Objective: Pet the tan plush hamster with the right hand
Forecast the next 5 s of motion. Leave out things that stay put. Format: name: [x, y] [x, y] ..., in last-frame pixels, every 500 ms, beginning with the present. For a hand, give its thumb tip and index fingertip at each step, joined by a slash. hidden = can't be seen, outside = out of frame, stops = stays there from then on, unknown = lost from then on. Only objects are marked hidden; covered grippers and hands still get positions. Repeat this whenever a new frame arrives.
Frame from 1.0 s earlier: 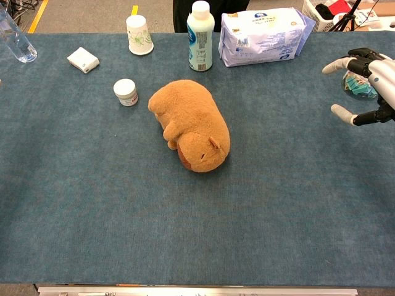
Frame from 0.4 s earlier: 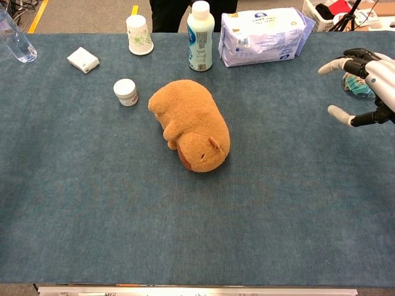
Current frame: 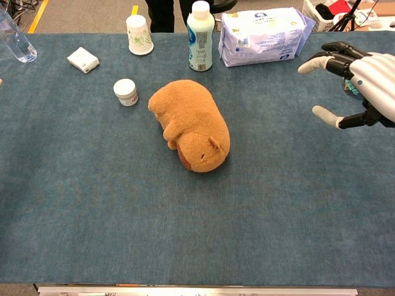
right robot hand: [314, 110]/[299, 71] [280, 139]/[248, 102] [266, 149]/[227, 127] [251, 152]/[218, 135] [238, 153]/[208, 138] [231, 146]/[206, 134] [229, 147]/[204, 135] [225, 148]/[202, 136] [224, 148]/[218, 141] [224, 148]/[209, 137] [223, 151]/[193, 134]

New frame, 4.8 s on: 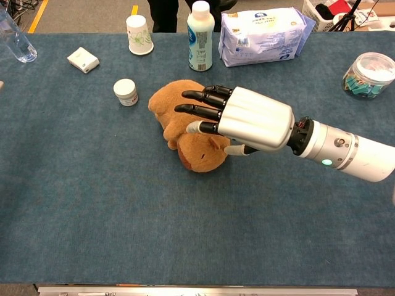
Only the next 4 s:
right robot hand: [226, 150]/[189, 131] [218, 152]/[199, 139] [209, 147]/[214, 141] [210, 149]/[185, 132] [211, 147]/[203, 137] [213, 146]/[207, 136] [223, 148]/[189, 124] [255, 140]/[201, 97] [351, 125]/[325, 75]

